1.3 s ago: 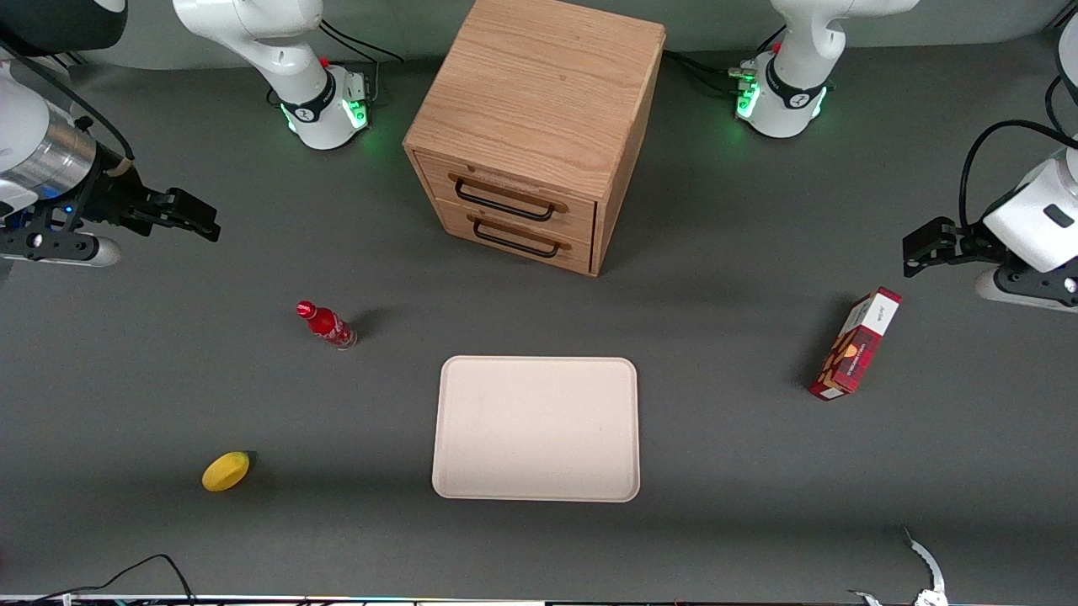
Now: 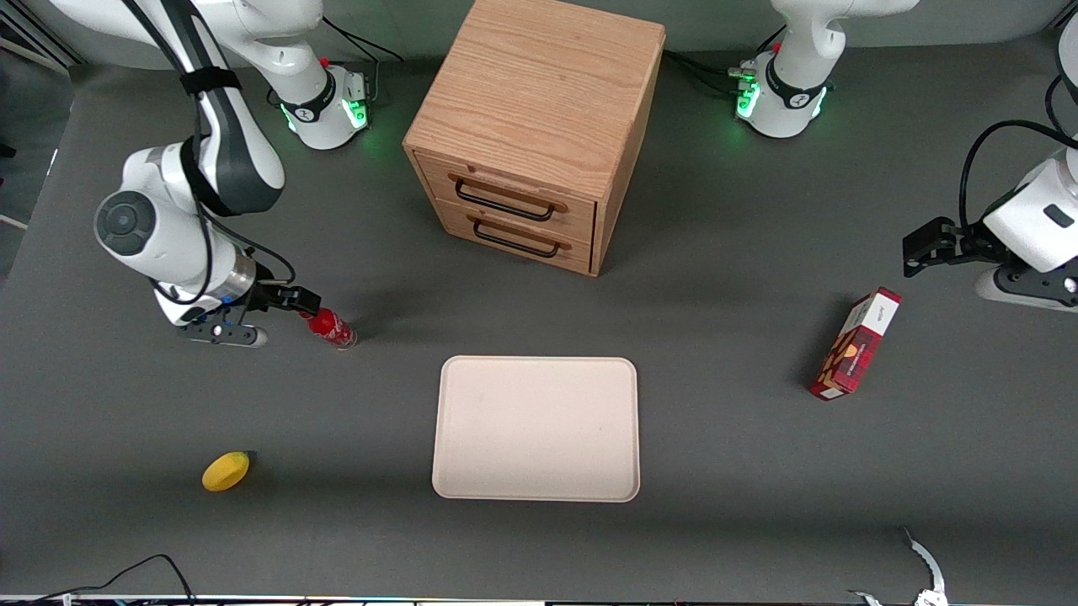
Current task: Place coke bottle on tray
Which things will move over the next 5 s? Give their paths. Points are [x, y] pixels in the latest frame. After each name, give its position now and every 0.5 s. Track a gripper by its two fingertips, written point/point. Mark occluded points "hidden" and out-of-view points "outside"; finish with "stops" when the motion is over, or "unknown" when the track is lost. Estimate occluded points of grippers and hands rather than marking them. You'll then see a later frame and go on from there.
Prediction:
red coke bottle: [328, 325] [328, 325] [328, 325] [321, 328] [360, 361] [398, 395] [434, 427] [446, 437] [458, 448] stops
left gripper: [315, 313]/[320, 300] [321, 312]/[327, 296] [311, 313]/[318, 296] [305, 314]/[310, 296] [343, 351]/[348, 335] [381, 388]/[387, 374] [417, 423]/[424, 412] [434, 434]/[441, 423] [451, 444]/[458, 434] [294, 319]/[295, 301] [198, 239]/[194, 216]

